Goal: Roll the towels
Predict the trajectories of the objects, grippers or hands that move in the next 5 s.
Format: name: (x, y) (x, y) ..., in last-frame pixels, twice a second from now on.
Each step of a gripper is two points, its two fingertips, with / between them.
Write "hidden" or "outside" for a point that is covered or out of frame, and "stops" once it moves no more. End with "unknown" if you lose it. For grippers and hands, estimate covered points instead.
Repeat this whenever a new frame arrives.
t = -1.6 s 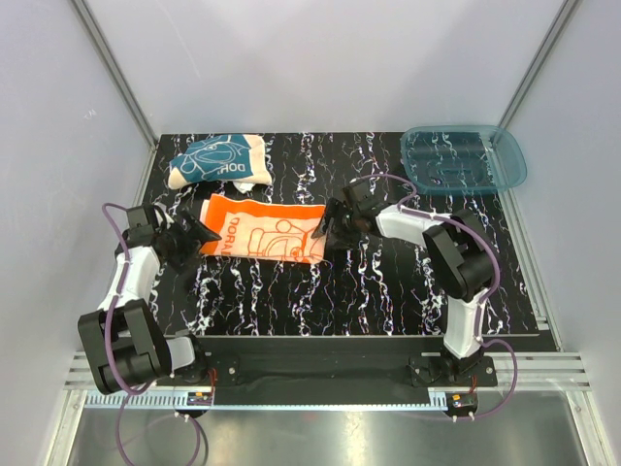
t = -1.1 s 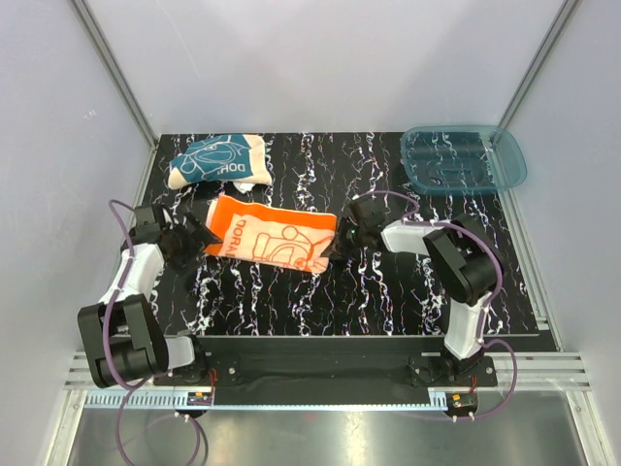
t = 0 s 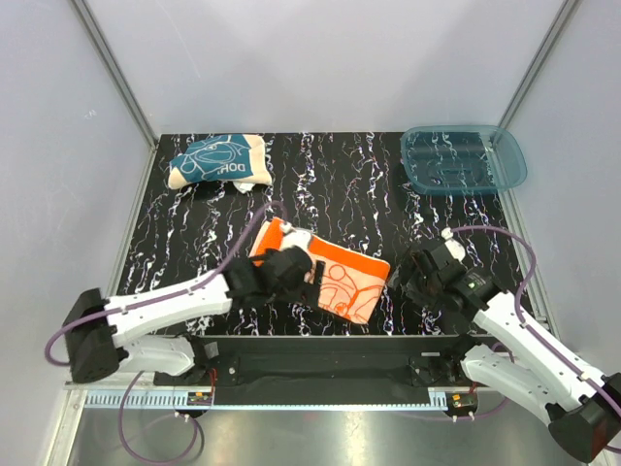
orange towel: (317, 271) (316, 271) (315, 270) (314, 270) (313, 268) (310, 263) (307, 261) (299, 260) (292, 259) (288, 258) (286, 258)
robot's left gripper: (286, 284)/(318, 292) (348, 301)/(376, 322) (358, 309)/(375, 325) (363, 310)/(373, 319) (360, 311)/(363, 312) (345, 300)/(345, 300) (343, 297)/(343, 297) (329, 298)/(329, 298) (321, 295)/(321, 295) (318, 296)/(318, 295) (298, 293)/(305, 288)
robot's right gripper: (388, 282)/(414, 298) (408, 267)/(434, 285) (422, 271)/(446, 290) (421, 272)/(445, 290) (417, 271)/(442, 289) (410, 259)/(434, 276) (381, 256)/(397, 265) (351, 262)/(359, 266) (332, 265)/(339, 269) (324, 269)/(329, 273) (321, 269)/(324, 272)

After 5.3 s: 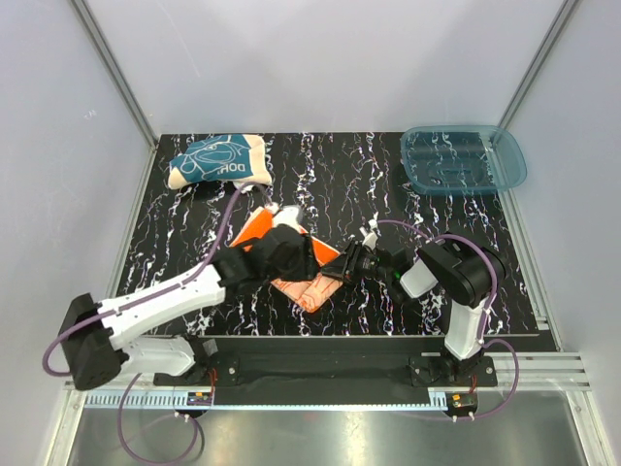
orange towel: (286, 258) (286, 258) (286, 258) (286, 258) (288, 259) (294, 262) (301, 267) (305, 273) (303, 273) (298, 273) (296, 272)
robot's left gripper: (303, 267)/(318, 267) (318, 293)/(331, 301) (312, 293)/(325, 301) (310, 299)/(324, 307) (311, 300)/(317, 304) (313, 302)/(318, 305) (322, 312)/(327, 315) (323, 308)/(326, 309) (320, 310)/(322, 308) (317, 304)/(319, 302) (316, 302)/(318, 299)
robot's right gripper: (321, 269)/(324, 272) (321, 269)/(324, 272) (321, 269)/(324, 272) (320, 269)/(324, 272) (320, 269)/(323, 272) (326, 254)/(340, 261) (365, 219)/(391, 230) (364, 250)/(386, 260) (348, 268)/(366, 279) (333, 277)/(352, 285) (329, 280)/(344, 286)

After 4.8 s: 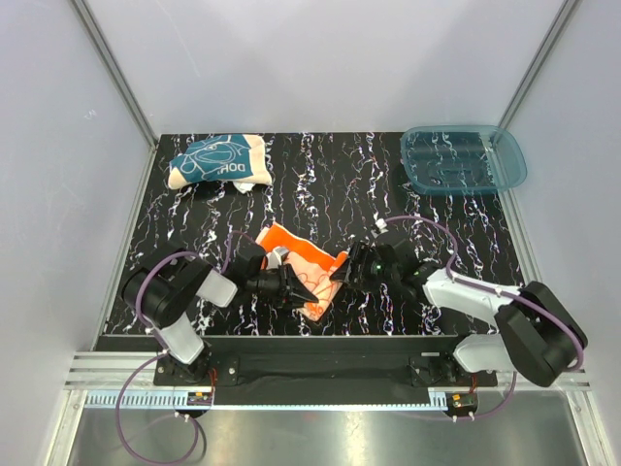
robot's left gripper: (316, 302)/(318, 299) (316, 301)/(317, 298) (300, 290)/(312, 284) (295, 282)/(316, 290) (306, 300)/(310, 302) (307, 301)/(308, 301) (307, 298)/(307, 298) (306, 297)/(306, 297) (291, 296)/(303, 294) (301, 288)/(324, 299) (315, 301)/(335, 316)
robot's right gripper: (331, 277)/(348, 284) (329, 282)/(337, 285) (329, 282)/(336, 284) (327, 280)/(334, 282) (325, 279)/(331, 281) (320, 271)/(342, 277) (319, 276)/(340, 282) (313, 278)/(327, 282) (316, 279)/(321, 281) (325, 287)/(330, 288) (329, 291)/(335, 293)

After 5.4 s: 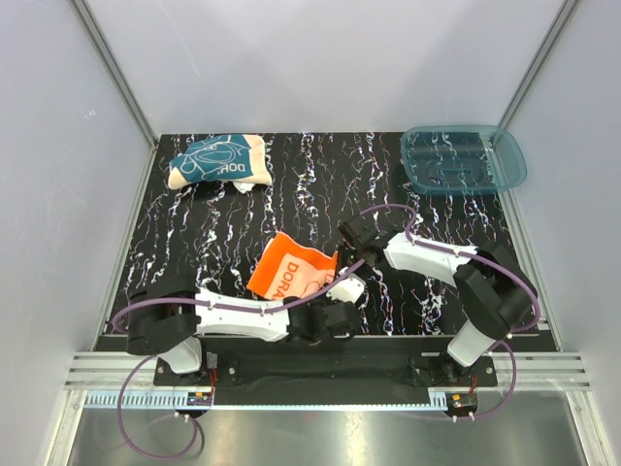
orange towel: (294, 276) (298, 275) (307, 276) (310, 276) (306, 277) (303, 278) (299, 278) stops
robot's left gripper: (323, 307)/(334, 316) (329, 309)/(334, 313) (325, 310)/(330, 313) (324, 304)/(328, 305) (320, 304)/(324, 303) (317, 306)/(321, 303) (316, 306)/(319, 302) (305, 289)/(318, 285) (301, 290)/(321, 298) (314, 303)/(333, 315) (310, 309)/(323, 318)
robot's right gripper: (332, 292)/(338, 293) (331, 289)/(344, 292) (363, 239)/(387, 248) (355, 263)/(376, 273) (341, 275)/(359, 286) (325, 286)/(342, 295) (323, 288)/(329, 291) (322, 288)/(328, 291) (324, 289)/(331, 292) stops

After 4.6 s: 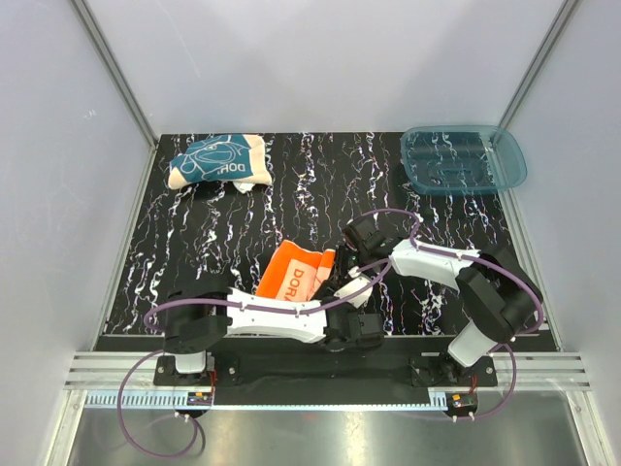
orange towel: (296, 281) (296, 281) (300, 276) (306, 276) (308, 276) (306, 276) (304, 276) (302, 279) stops
robot's left gripper: (311, 303)/(330, 315) (312, 310)/(322, 317) (309, 308)/(320, 313) (315, 308)/(325, 312) (316, 305)/(324, 306) (313, 307)/(320, 305) (311, 309)/(320, 305) (295, 278)/(313, 280) (298, 290)/(321, 301) (302, 301)/(325, 314) (302, 301)/(319, 311)
robot's right gripper: (326, 290)/(333, 293) (325, 291)/(332, 293) (320, 288)/(344, 295) (337, 251)/(367, 260) (332, 271)/(356, 280) (320, 271)/(341, 280) (317, 275)/(326, 279) (317, 280)/(324, 283) (314, 282)/(322, 285) stops

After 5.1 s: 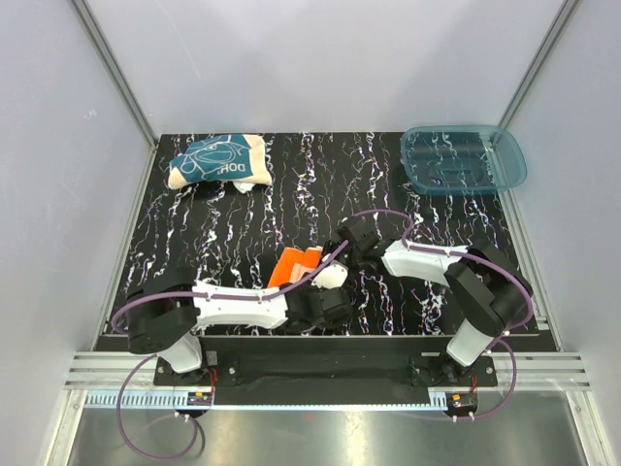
orange towel: (299, 282) (309, 277) (316, 274) (318, 270) (315, 266) (309, 264) (304, 263) (297, 260) (315, 222) (395, 129) (428, 135)
robot's left gripper: (302, 301)/(319, 310) (308, 297)/(324, 305) (313, 294)/(330, 302) (315, 290)/(327, 293) (309, 287)/(317, 283) (303, 288)/(308, 281) (302, 287)/(305, 278) (296, 290)/(304, 277) (271, 270)/(290, 264) (242, 270)/(269, 271) (242, 269)/(269, 270)
robot's right gripper: (310, 284)/(325, 290) (317, 276)/(345, 286) (341, 241)/(367, 254) (343, 267)/(364, 279) (324, 266)/(343, 274) (312, 266)/(328, 273) (297, 266)/(311, 270) (291, 270)/(296, 272) (304, 232)/(309, 234) (397, 127)/(403, 131) (420, 145)/(426, 150)

